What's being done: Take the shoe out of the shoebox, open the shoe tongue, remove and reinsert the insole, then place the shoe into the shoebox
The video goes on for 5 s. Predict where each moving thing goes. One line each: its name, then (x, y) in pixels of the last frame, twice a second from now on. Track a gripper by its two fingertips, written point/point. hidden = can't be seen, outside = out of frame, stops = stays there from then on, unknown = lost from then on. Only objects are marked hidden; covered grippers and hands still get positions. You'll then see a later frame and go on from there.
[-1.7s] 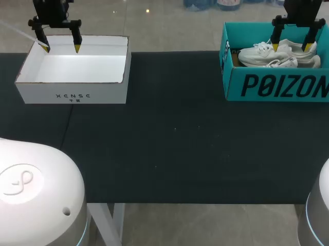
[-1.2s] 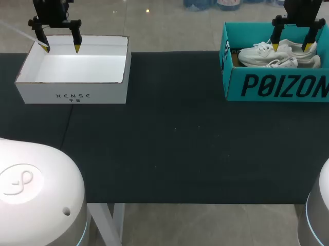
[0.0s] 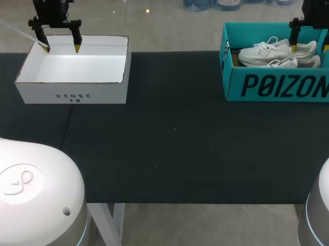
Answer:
white sneaker: (282, 73) (282, 73) (282, 73) (282, 73) (282, 73) (282, 73) (282, 73) (284, 69) (289, 57) (293, 42) (284, 47)
robot's right gripper: (294, 52)/(320, 52) (305, 57)/outside (308, 61)/outside (306, 62)/outside (305, 66)/(327, 65) (315, 66)/(320, 66) (316, 65)/(319, 65) (319, 57)/(321, 57) (327, 41)/outside outside outside

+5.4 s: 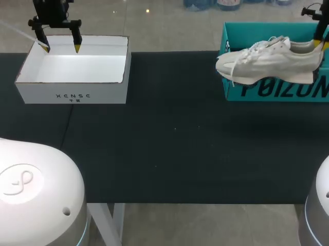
white sneaker: (270, 61) (235, 102) (210, 126) (196, 129) (190, 125) stops
robot's right gripper: (316, 50)/(319, 51) (281, 91)/(283, 92) (254, 117)/(257, 117) (235, 120)/(237, 121) (230, 115)/(232, 116) (226, 119)/(230, 120) (220, 113)/(242, 119) (222, 119)/(250, 115) (229, 128)/(250, 113) (231, 129)/(249, 113) (225, 129)/(238, 109)

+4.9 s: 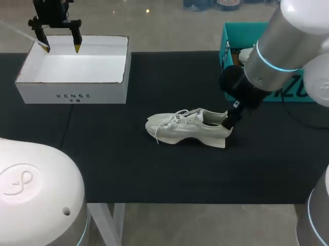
robot's right gripper: (226, 128)/(240, 109) (243, 134)/(245, 111) (252, 136)/(247, 112) (261, 137)/(256, 112) (266, 146)/(263, 122) (261, 148)/(258, 125) (257, 146)/(255, 125) (246, 143)/(244, 123) (236, 141)/(233, 121) (228, 140)/(226, 120) (223, 143)/(221, 123)

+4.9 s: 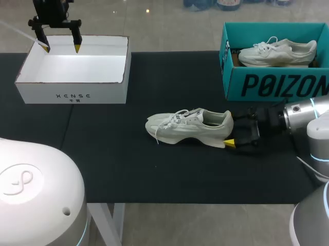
robot's left gripper: (51, 51)/(77, 51) (51, 51)/(77, 51) (51, 51)/(77, 51) (51, 51)/(77, 51) (51, 51)/(77, 51) (51, 51)/(77, 51) (99, 83)/(124, 85) (139, 98)/(164, 102) (168, 102)/(192, 107) (182, 110)/(207, 116) (176, 113)/(200, 119)

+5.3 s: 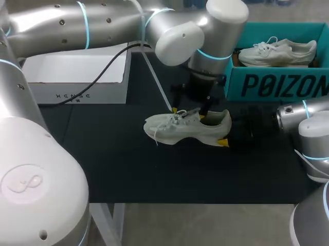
robot's left gripper: (177, 113)/(197, 118) (177, 106)/(179, 106) (158, 106)/(163, 107) (149, 98)/(172, 102) (144, 88)/(165, 102) (148, 86)/(161, 107) (169, 85)/(173, 97) (193, 109)/(193, 109) (196, 119)/(196, 119) (195, 125)/(195, 125) (197, 125)/(197, 130)

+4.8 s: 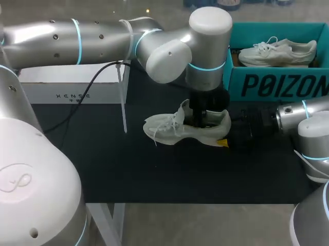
robot's left gripper: (196, 125)/(197, 129) (196, 125)/(196, 131) (197, 133)/(197, 135) (195, 133)/(195, 133) (195, 130)/(195, 130) (197, 121)/(197, 121) (197, 116)/(197, 116) (197, 122)/(197, 122) (201, 127)/(201, 128) (201, 126)/(200, 131) (200, 128)/(199, 133)

